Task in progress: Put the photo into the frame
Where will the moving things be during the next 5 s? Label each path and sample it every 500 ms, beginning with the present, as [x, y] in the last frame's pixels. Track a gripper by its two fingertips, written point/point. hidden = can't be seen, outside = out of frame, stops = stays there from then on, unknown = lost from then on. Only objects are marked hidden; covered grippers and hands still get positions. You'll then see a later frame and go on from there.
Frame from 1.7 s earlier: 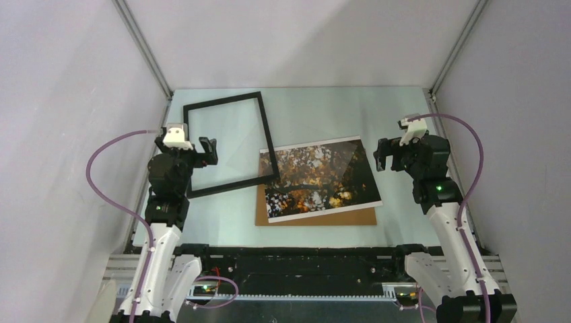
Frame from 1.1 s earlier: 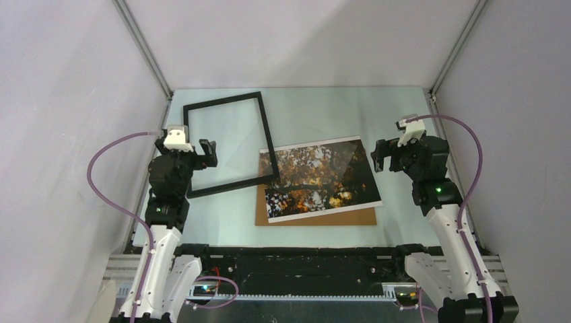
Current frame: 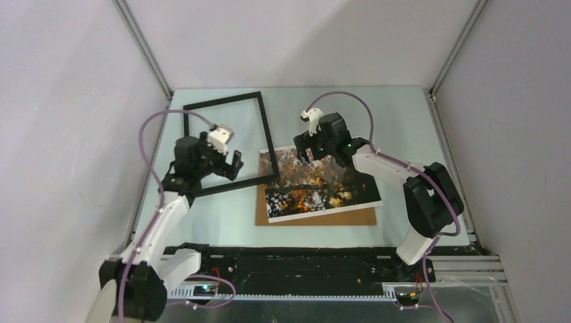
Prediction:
black picture frame: [228, 144] [228, 144] [227, 145] [216, 153] [204, 159] [203, 161] [202, 162] [202, 163] [202, 163] [206, 160] [208, 157]
autumn leaves photo: [319, 178] [319, 178] [319, 178] [319, 178] [319, 178] [319, 178] [319, 178] [320, 178] [329, 174] [344, 167] [351, 164]
clear plastic sheet: [310, 171] [310, 171] [310, 171] [310, 171] [310, 171] [310, 171] [310, 171] [312, 171] [321, 166] [332, 162] [336, 161]
robot's left gripper: [221, 150]/[242, 163] [252, 171]/[264, 189] [255, 180]/[260, 190] [250, 187]/[251, 190] [231, 199]/[232, 201] [226, 207]/[226, 209] [221, 207]/[222, 210] [223, 208]/[223, 211] [224, 208]/[224, 211] [227, 203]/[228, 206] [229, 198]/[230, 201]
robot's right gripper: [299, 156]/[317, 144] [322, 155]/[339, 147] [324, 156]/[341, 148] [310, 170]/[325, 158] [292, 189]/[303, 173] [272, 191]/[284, 175] [257, 185]/[269, 170] [263, 178]/[276, 164] [277, 170]/[289, 159] [300, 168]/[313, 158] [308, 163]/[325, 151]

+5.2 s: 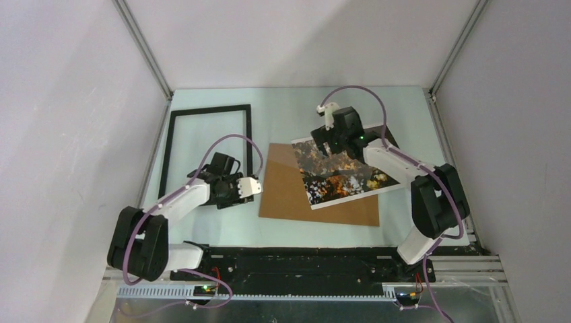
autumn leaves photo: [351, 164] [351, 164] [351, 164] [351, 164] [351, 164] [345, 175] [343, 179] [342, 182] stops
clear plastic sheet: [336, 161] [336, 161] [336, 161] [336, 161] [336, 161] [332, 167] [332, 169] stops
robot's left gripper: [226, 189]/[229, 204] [244, 148]/[259, 167] [274, 164]/[292, 169] [285, 172]/[305, 171] [287, 175]/[307, 171] [290, 173]/[309, 169] [287, 171]/[307, 169] [280, 166]/[300, 169] [277, 162]/[297, 167] [277, 172]/[297, 174] [281, 174]/[301, 175]
robot's right gripper: [321, 150]/[341, 139] [350, 127]/[373, 121] [352, 113]/[372, 109] [352, 121]/[370, 117] [352, 127]/[369, 123] [353, 140]/[369, 135] [357, 163]/[373, 158] [360, 177]/[378, 175] [356, 149]/[374, 148] [344, 139]/[359, 140] [339, 141]/[353, 144]

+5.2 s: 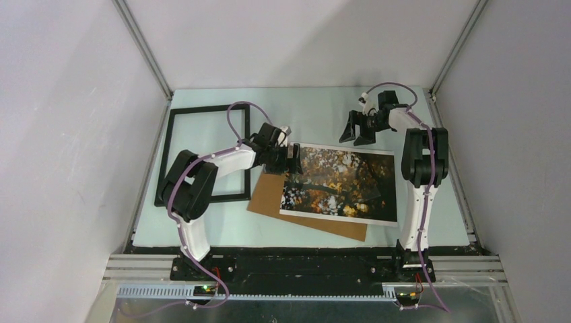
robot's left gripper: [282, 174]/[302, 174] [285, 173]/[304, 173] [285, 173]/[304, 174] [285, 173]/[304, 175] [285, 173]/[304, 175] [285, 173]/[303, 176] [288, 171]/[306, 175] [289, 171]/[306, 176] [295, 176]/[312, 182] [291, 173]/[309, 179] [281, 170]/[301, 176]
robot's right gripper: [341, 142]/[354, 145] [350, 144]/[359, 151] [353, 139]/[360, 146] [353, 138]/[358, 144] [359, 148]/[362, 154] [361, 158]/[363, 164] [358, 162]/[361, 171] [363, 160]/[365, 169] [365, 158]/[367, 168] [365, 161]/[370, 170] [360, 163]/[367, 172]

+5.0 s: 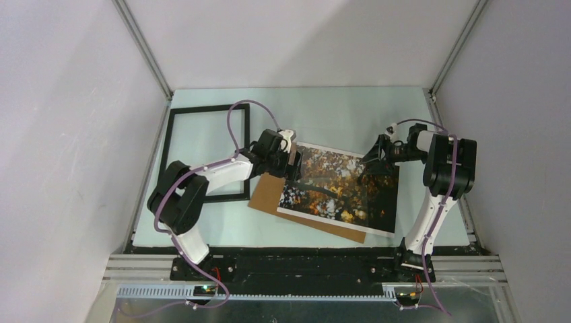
clear plastic sheet: [327, 181] [327, 181] [328, 181] [329, 181] [331, 181] [333, 181] [337, 182] [341, 182] [341, 178] [332, 169] [326, 166]
robot's left gripper: [280, 170]/[300, 176] [279, 173]/[299, 177] [286, 171]/[305, 174] [288, 171]/[306, 174] [289, 171]/[307, 174] [289, 171]/[307, 175] [296, 176]/[313, 181] [295, 176]/[313, 182] [280, 155]/[298, 160] [202, 140]/[224, 137] [162, 165]/[186, 160]
robot's right gripper: [360, 163]/[366, 172] [360, 163]/[366, 173] [361, 161]/[367, 171] [365, 161]/[369, 169] [370, 159]/[370, 167] [372, 159]/[370, 165] [361, 166]/[363, 172] [363, 167]/[363, 167] [363, 153]/[363, 153] [351, 141]/[351, 141] [344, 140]/[344, 140]

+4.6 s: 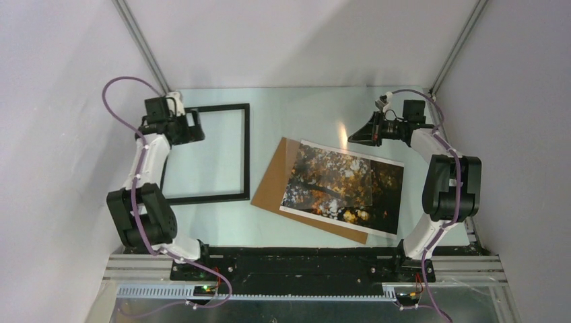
black picture frame: [205, 155] [205, 155] [205, 155] [207, 154] [223, 157] [242, 160] [259, 161] [275, 161] [287, 163] stops
autumn leaves photo: [344, 188] [344, 188] [344, 188] [344, 188] [353, 188] [366, 187] [382, 185] [399, 182] [412, 180] stops
brown backing board: [319, 188] [319, 188] [319, 188] [319, 188] [329, 190] [343, 192] [360, 190] [378, 187] [391, 186] stops
clear plastic sheet: [328, 166] [325, 166] [325, 166] [325, 166] [325, 166] [327, 163] [325, 155] [323, 146] [314, 141] [320, 142] [355, 143]
robot's left gripper: [180, 140]/[204, 136] [159, 171]/[182, 166] [157, 178]/[176, 175] [161, 179]/[168, 179] [173, 181]/[178, 181] [193, 178]/[197, 179] [214, 179]/[218, 179] [231, 179]/[234, 179] [242, 186]/[245, 185] [234, 183]/[249, 181] [241, 157]/[261, 159]
robot's right gripper: [348, 139]/[348, 139] [344, 141]/[344, 141] [342, 143]/[342, 143] [342, 144]/[342, 144] [343, 144]/[343, 144] [346, 140]/[346, 140] [347, 129]/[347, 129] [350, 118]/[350, 118] [336, 112]/[336, 112] [342, 114]/[342, 114] [374, 112]/[374, 112]

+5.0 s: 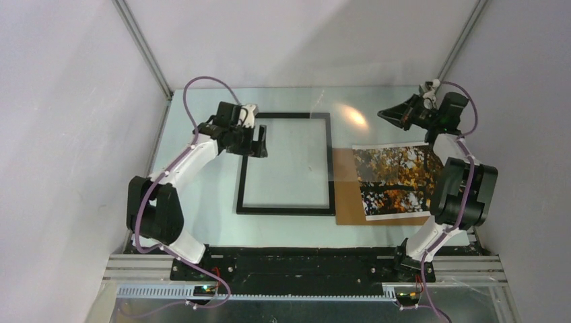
black picture frame: [287, 163] [287, 163] [287, 163] [287, 163] [289, 159] [293, 145] [309, 139] [325, 135] [339, 135] [326, 136] [311, 138]
clear plastic sheet: [359, 143] [385, 152] [399, 160] [401, 164] [401, 166] [401, 166] [398, 166] [395, 167] [391, 168] [386, 169] [386, 169]
robot's left gripper: [246, 152]/[266, 155] [306, 147]/[326, 150] [320, 152]/[338, 155] [323, 160]/[336, 163] [329, 162]/[332, 162] [329, 152]/[330, 152] [339, 132]/[339, 132] [354, 127]/[354, 127] [354, 115]/[354, 115] [332, 111]/[331, 110] [314, 110]/[313, 109]
robot's right gripper: [378, 113]/[378, 113] [413, 128]/[413, 128] [426, 150]/[426, 150] [424, 157]/[424, 157] [423, 159]/[423, 159] [422, 160]/[422, 160] [418, 159]/[418, 159] [409, 155]/[409, 155] [404, 161]/[404, 161] [398, 162]/[398, 162] [398, 162]/[398, 162]

